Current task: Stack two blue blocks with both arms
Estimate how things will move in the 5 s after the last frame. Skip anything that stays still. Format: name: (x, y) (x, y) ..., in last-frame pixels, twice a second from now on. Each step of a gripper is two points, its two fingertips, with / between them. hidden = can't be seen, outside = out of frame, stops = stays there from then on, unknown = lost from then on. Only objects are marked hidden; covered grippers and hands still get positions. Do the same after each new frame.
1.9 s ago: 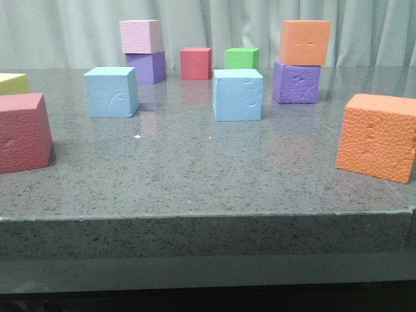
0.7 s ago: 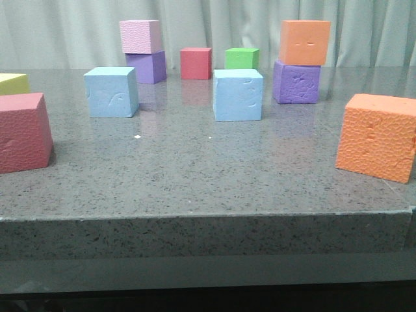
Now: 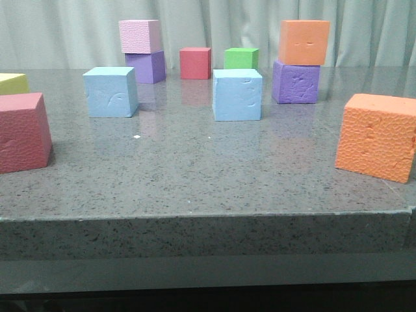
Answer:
light blue foam block: (238, 95) (238, 95) (238, 95) (238, 95) (238, 95) (238, 95) (238, 95) (238, 95) (241, 92) (222, 102) (189, 123)
robot's right gripper: outside outside outside outside outside outside outside/(242, 18) (204, 44)/(249, 55) (210, 62)/(244, 70) (176, 10)/(217, 23) (141, 86)/(189, 96)

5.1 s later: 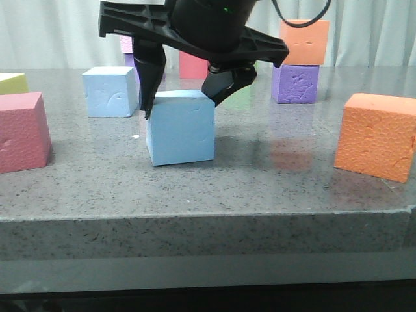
light blue foam block: (111, 92) (111, 92) (111, 92) (111, 92) (111, 92) (111, 92) (111, 92) (111, 92) (111, 92) (111, 92) (118, 84)
robot's left gripper: outside outside outside outside outside outside outside (107, 18)/(149, 20) (97, 26)/(139, 28) (103, 48)/(144, 50) (109, 48)/(138, 49)
robot's right gripper: (143, 88)/(191, 97) (141, 42)/(205, 56) outside outside outside outside stops

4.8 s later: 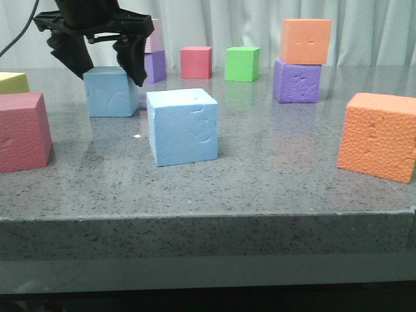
light blue foam block: (111, 92) (129, 71) (148, 51) (166, 31) (171, 48) (176, 64) (177, 68) stops
robot's left gripper: (105, 48)/(141, 49) (101, 16)/(130, 17) outside outside outside (164, 3)/outside outside outside outside outside outside

